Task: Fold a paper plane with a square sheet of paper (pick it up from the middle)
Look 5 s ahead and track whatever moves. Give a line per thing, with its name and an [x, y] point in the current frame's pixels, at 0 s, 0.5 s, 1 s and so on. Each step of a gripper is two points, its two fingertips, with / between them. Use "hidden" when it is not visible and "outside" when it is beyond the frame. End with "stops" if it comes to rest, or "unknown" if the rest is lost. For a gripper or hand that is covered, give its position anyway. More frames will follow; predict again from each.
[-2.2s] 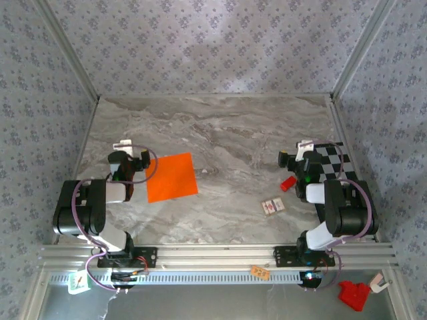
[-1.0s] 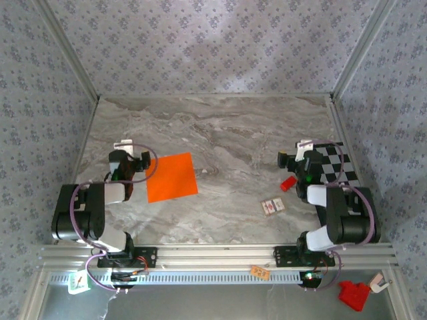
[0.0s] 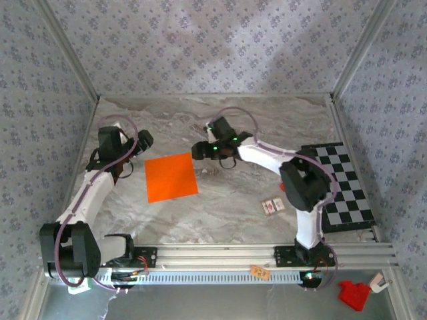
orange square paper: [171, 177] [171, 177] [191, 178] [210, 180] [218, 181] [218, 181] [218, 181] [218, 181] [218, 180] [217, 178] [216, 165]
robot's left gripper: [129, 148]/[147, 136] [129, 149]/[147, 136] [133, 147]/[151, 135] [153, 149]/[172, 140] [182, 171]/[205, 168] [206, 176]/[227, 179] [209, 176]/[229, 180] [210, 179]/[228, 183] [211, 179]/[227, 183] [212, 180]/[224, 182] [212, 161]/[219, 160]
robot's right gripper: [196, 154]/[210, 154] [174, 165]/[187, 164] [178, 166]/[191, 164] [218, 167]/[233, 169] [231, 153]/[248, 159] [255, 156]/[275, 166] [259, 157]/[279, 167] [263, 156]/[282, 166] [263, 155]/[282, 166] [263, 154]/[282, 165] [260, 147]/[278, 158]

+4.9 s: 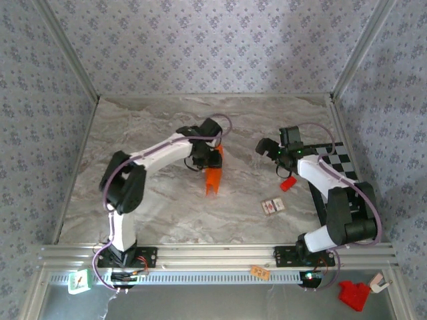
orange square paper: [214, 168] [220, 158] [214, 171] [213, 171] [213, 172] stops
robot's left gripper: [211, 167]/[218, 167] [216, 157]/[220, 155] [207, 171]/[211, 169] [205, 173]/[209, 172] [202, 175]/[209, 172] [197, 177]/[208, 172] [197, 178]/[206, 174] stops
robot's right gripper: [261, 148]/[280, 159] [249, 143]/[262, 152] [225, 157]/[234, 162] [217, 165]/[220, 166] [218, 169]/[221, 170] [217, 169]/[221, 170] [219, 166]/[224, 169] [237, 164]/[242, 168] [234, 160]/[240, 164] [230, 160]/[235, 164] [220, 163]/[226, 166]

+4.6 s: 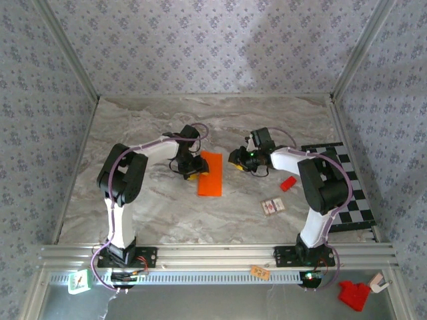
robot's left gripper: [197, 181]/[206, 177] [196, 181]/[206, 177] [196, 181]/[206, 178] [196, 181]/[206, 177] [194, 172]/[205, 166] [211, 167]/[214, 165] [209, 174]/[211, 173] [202, 176]/[204, 175] [205, 170]/[207, 168] [202, 169]/[204, 168] [202, 162]/[204, 161]
robot's right gripper: [229, 161]/[234, 164] [219, 164]/[224, 167] [215, 168]/[218, 170] [217, 172]/[220, 173] [218, 173]/[220, 173] stops

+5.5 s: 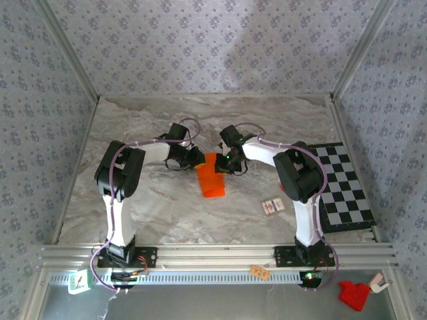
robot's left gripper: [203, 164]/[205, 163] [192, 159]/[194, 158] [199, 157]/[201, 156] [190, 152]/[191, 150] [200, 162]/[202, 160] [211, 175]/[213, 174] [210, 182]/[212, 180] [208, 184]/[209, 183] [203, 180]/[205, 178] [205, 178]/[207, 176] [192, 185]/[194, 184]

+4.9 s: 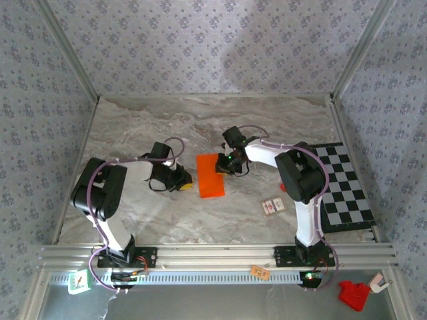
orange square paper: [211, 175] [211, 175] [211, 175] [211, 175] [211, 175] [211, 174] [210, 168] [209, 164] [209, 164] [209, 167] [209, 170]
robot's left gripper: [192, 186]/[194, 184] [208, 184]/[210, 183] [202, 195]/[204, 194] [199, 189]/[201, 188] [207, 177]/[209, 176] [196, 177]/[198, 176] [191, 167]/[197, 162] [195, 166]/[202, 160] [202, 155]/[208, 151] [201, 162]/[206, 158] [200, 164]/[204, 160]
robot's right gripper: [220, 176]/[222, 176] [220, 176]/[222, 176] [220, 176]/[222, 176] [220, 176]/[222, 176] [220, 176]/[222, 176] [220, 176]/[222, 176] [217, 166]/[220, 166] [215, 161]/[221, 163] [223, 161]/[230, 163] [224, 173]/[233, 176] [220, 178]/[228, 182]

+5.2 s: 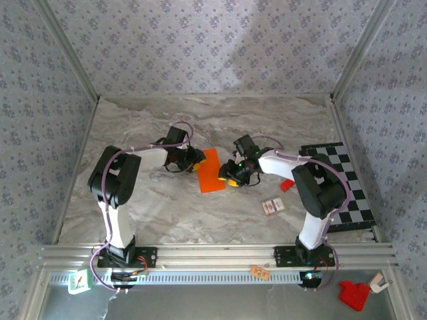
robot's right gripper: [220, 178]/[228, 182] [220, 178]/[229, 183] [219, 181]/[227, 184] [218, 183]/[226, 187] [216, 179]/[223, 182] [214, 175]/[221, 178] [218, 180]/[222, 182] stops

